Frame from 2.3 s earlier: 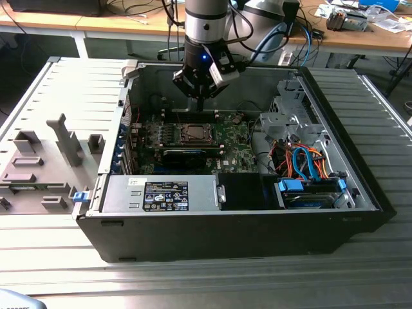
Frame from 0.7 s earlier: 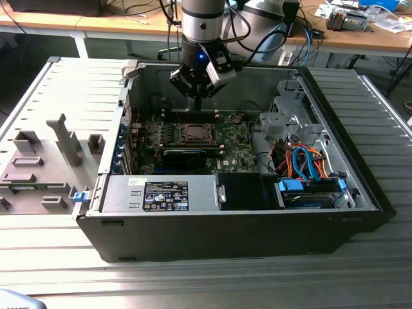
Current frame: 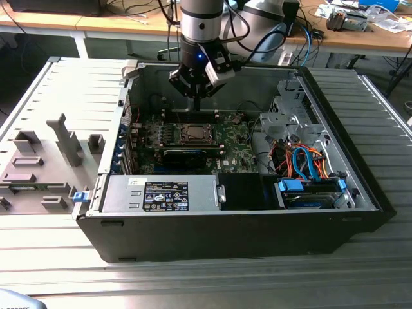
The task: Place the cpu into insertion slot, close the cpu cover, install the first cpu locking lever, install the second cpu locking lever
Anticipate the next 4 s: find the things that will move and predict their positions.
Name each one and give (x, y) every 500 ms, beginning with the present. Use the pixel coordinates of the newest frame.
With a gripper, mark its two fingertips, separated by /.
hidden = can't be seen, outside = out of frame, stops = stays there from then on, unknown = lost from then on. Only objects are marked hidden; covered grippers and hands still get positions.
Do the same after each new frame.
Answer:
gripper: (197, 110)/(196, 110) (195, 110)/(195, 110) (194, 110)/(194, 110) (193, 110)/(193, 110) (192, 110)/(192, 110) (191, 110)/(191, 110) (190, 110)/(190, 110) (188, 110)/(188, 110) (186, 110)/(186, 110)

